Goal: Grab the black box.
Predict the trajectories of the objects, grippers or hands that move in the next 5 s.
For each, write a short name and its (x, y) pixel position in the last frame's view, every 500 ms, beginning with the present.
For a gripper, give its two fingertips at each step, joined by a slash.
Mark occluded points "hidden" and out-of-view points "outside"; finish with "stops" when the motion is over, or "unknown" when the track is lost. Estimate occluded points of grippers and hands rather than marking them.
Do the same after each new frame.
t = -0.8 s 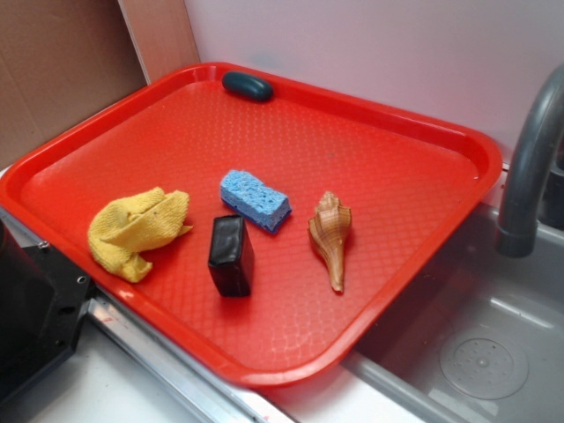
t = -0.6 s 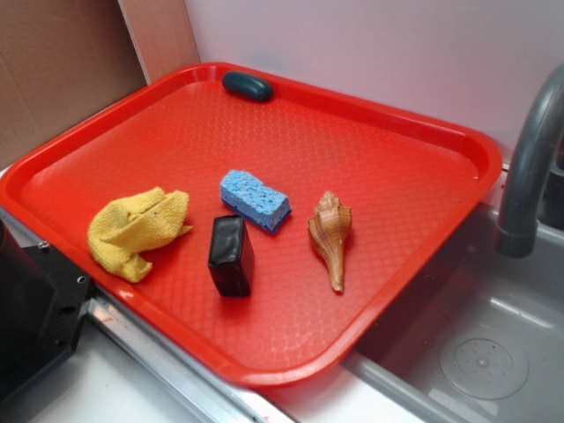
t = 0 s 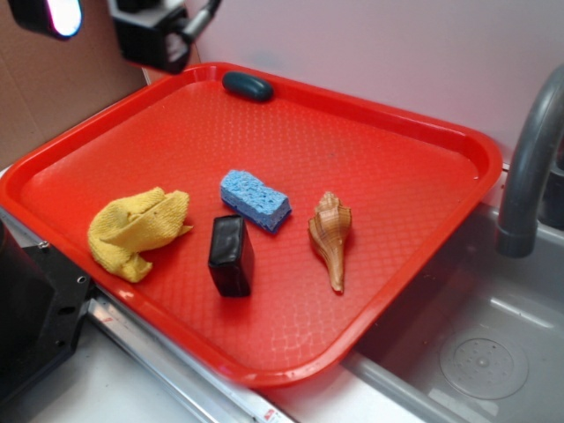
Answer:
black box: (231, 256) (231, 256) (231, 256) (231, 256) (231, 258) (230, 263) (230, 268) (230, 268) (230, 268) (233, 269) (248, 273)
robot's right gripper: (77, 45)/(162, 67) (101, 61)/(196, 77) (117, 77)/(211, 92) (195, 172)/(273, 171) (241, 231)/(314, 228) (233, 233)/(307, 238) (211, 118)/(293, 107) (188, 219)/(272, 213) (166, 254)/(247, 259) (202, 260)/(277, 271) (229, 298)/(299, 324)

